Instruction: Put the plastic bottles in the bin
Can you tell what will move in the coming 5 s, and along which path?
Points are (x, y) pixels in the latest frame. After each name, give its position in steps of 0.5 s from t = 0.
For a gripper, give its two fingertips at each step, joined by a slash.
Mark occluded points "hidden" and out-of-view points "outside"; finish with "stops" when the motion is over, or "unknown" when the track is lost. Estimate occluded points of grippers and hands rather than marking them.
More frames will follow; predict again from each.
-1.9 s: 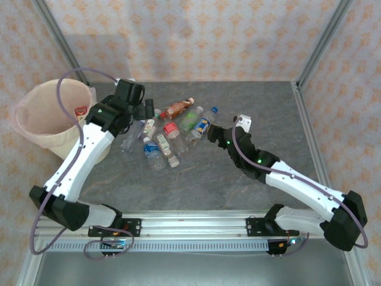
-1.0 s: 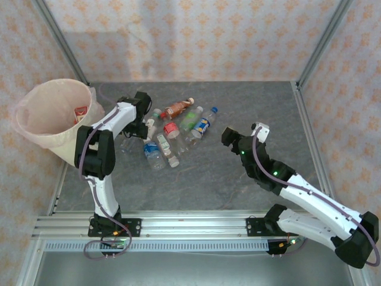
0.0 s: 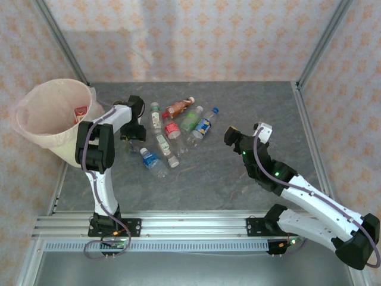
clear unlabeled bottle: (133, 136) (135, 100) hidden hidden (68, 119) hidden (71, 120) stops
blue-label bottle with white cap: (154, 163) (157, 163) (157, 163) (157, 163) (157, 163) (157, 163) (157, 163) (158, 162) hidden hidden (139, 124)
robot's left gripper: (128, 140)/(140, 141) (131, 103)/(142, 103) (40, 97)/(52, 91) (29, 127)/(43, 112) (58, 104)/(81, 89) (119, 117)/(145, 112) (142, 162)/(165, 158) (150, 164)/(168, 158) (154, 169)/(167, 166) (147, 156)/(160, 153) (123, 113)/(138, 109)
robot's right gripper: (234, 128)/(254, 137) (227, 128)/(249, 133) (219, 128)/(241, 131) (214, 128)/(236, 130) (214, 128)/(236, 130) (219, 127)/(240, 133) (221, 129)/(242, 135) (221, 131)/(242, 137) (222, 131)/(243, 137) (219, 131)/(240, 137) (212, 125)/(231, 130)

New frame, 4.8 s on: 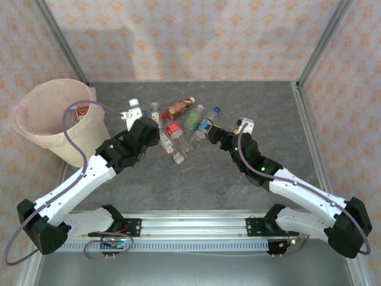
blue-label bottle with white cap: (139, 124) hidden hidden hidden hidden (67, 122) stops
slim white-label bottle: (170, 147) (170, 147) (170, 147) (170, 147) (170, 147) (170, 147) (170, 147) (170, 146) (169, 143) (164, 142) (146, 122)
robot's left gripper: (137, 131)/(151, 127) (79, 104)/(95, 95) (62, 106)/(74, 95) (67, 110)/(83, 96) (72, 103)/(93, 86) (131, 109)/(155, 102) (162, 142)/(183, 139) (157, 152)/(175, 146) (162, 151)/(176, 146) (163, 147)/(172, 145) (145, 130)/(156, 127)
robot's right gripper: (215, 126)/(234, 131) (211, 126)/(230, 130) (210, 126)/(229, 130) (210, 127)/(229, 131) (211, 127)/(230, 131) (215, 124)/(236, 130) (220, 130)/(241, 136) (220, 132)/(242, 137) (221, 132)/(242, 137) (221, 131)/(243, 137) (213, 128)/(234, 130)

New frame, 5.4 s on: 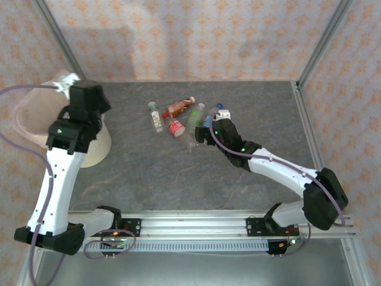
slim white-label bottle: (74, 91) (64, 107) (65, 110) (57, 125) stops
red-label cola bottle: (180, 131) (180, 131) (180, 131) (179, 132) (178, 132) (177, 133) (177, 133) (178, 133) (174, 114) (168, 117) (124, 94)
blue-cap Pepsi bottle: (209, 125) (209, 125) (209, 125) (208, 122) (205, 119) (202, 116) (201, 120) (215, 135) (215, 136) hidden (215, 137)
robot's left gripper: (84, 101)/(95, 94) (57, 115)/(66, 106) (50, 119)/(70, 100) (110, 115)/(131, 103) (126, 127)/(145, 116) (127, 128)/(146, 117) (125, 132)/(145, 121) (129, 137)/(148, 126) (156, 129)/(169, 117) (164, 121)/(174, 113) (124, 90)/(137, 85)
robot's right gripper: (200, 128)/(221, 127) (191, 134)/(210, 130) (187, 139)/(204, 134) (182, 138)/(198, 132) (178, 139)/(192, 132) (174, 140)/(187, 133) (181, 149)/(193, 142) (184, 148)/(193, 143) (180, 138)/(189, 133) (174, 142)/(182, 137) (203, 119)/(224, 116)

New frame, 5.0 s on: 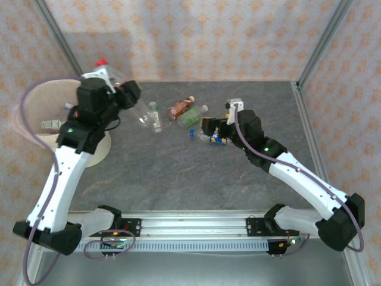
red-label cola bottle: (124, 94) (39, 101) (65, 100) (69, 101) stops
blue-cap Pepsi bottle: (215, 137) (215, 137) (215, 137) (215, 137) (215, 138) (209, 120) (196, 103) (183, 102) (123, 100) (52, 97) (29, 95)
robot's left gripper: (122, 90)/(135, 85) (29, 102)/(43, 89) (56, 104)/(70, 91) (51, 111)/(71, 92) (34, 127)/(55, 104) (81, 120)/(100, 103) (142, 112)/(159, 103) (169, 107)/(186, 100) (177, 98)/(187, 95) (62, 78)/(78, 68) (16, 97)/(33, 90)
robot's right gripper: (204, 119)/(225, 116) (218, 130)/(238, 122) (221, 137)/(236, 125) (226, 145)/(237, 130) (229, 149)/(238, 135) (225, 140)/(231, 134) (199, 125)/(207, 122) (183, 127)/(190, 127) (178, 131)/(189, 129) (199, 115)/(219, 111) (202, 117)/(223, 114)

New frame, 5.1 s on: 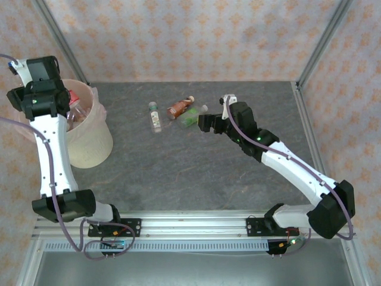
blue-cap Pepsi bottle: (30, 95) (25, 97) (25, 100) hidden (47, 113) stops
green-label bottle: (192, 116) (192, 116) (192, 116) (192, 116) (192, 116) (192, 116) (195, 120) (201, 127) (200, 125) (191, 119) (182, 114)
robot's left gripper: (14, 98)/(31, 92) (11, 97)/(28, 92) (2, 94)/(26, 86) (13, 84)/(42, 70) (99, 97)/(122, 87) (137, 123)/(157, 115) (140, 129)/(160, 122) (151, 133)/(172, 128) (172, 134)/(191, 137) (187, 132)/(202, 136) (182, 128)/(192, 130)
robot's right gripper: (202, 117)/(223, 114) (203, 117)/(223, 114) (205, 119)/(226, 116) (207, 116)/(229, 115) (208, 110)/(227, 117) (199, 105)/(213, 117) (194, 107)/(208, 118) (203, 117)/(213, 123) (201, 109)/(210, 115) (195, 105)/(203, 111) (197, 101)/(212, 111)

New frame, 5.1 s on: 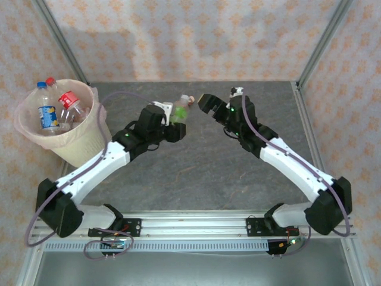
red-label cola bottle: (70, 101) (70, 101) hidden (70, 102) (70, 102) (70, 102) (70, 102) (70, 102) (70, 102) (68, 106) (65, 110)
blue-cap Pepsi bottle: (47, 113) (47, 113) (47, 113) (46, 113) (46, 113) (46, 113) (46, 113) (46, 113) (46, 113) (43, 113) (39, 113)
green-label bottle: (180, 113) (84, 99) hidden (67, 118) (67, 118) (67, 118) (67, 118) (67, 118) hidden hidden hidden
white-label bottle with green neck: (155, 117) (155, 117) (155, 117) (155, 117) (155, 117) (155, 117) (155, 117) (135, 83) (82, 89) (74, 98) (79, 104)
robot's left gripper: (173, 125)/(184, 127) (68, 112)/(84, 105) (47, 119)/(72, 105) (58, 114)/(83, 98) (125, 100)/(148, 92) (141, 114)/(160, 110) (148, 123)/(162, 121) (141, 95)/(154, 93) (67, 99)/(81, 91) (64, 104)/(88, 91) (79, 100)/(100, 87)
robot's right gripper: (203, 99)/(218, 109) (217, 97)/(235, 107) (215, 100)/(234, 109) (215, 100)/(234, 110) (216, 104)/(235, 113) (223, 113)/(243, 119) (223, 115)/(244, 120) (222, 115)/(243, 121) (218, 116)/(238, 122) stops

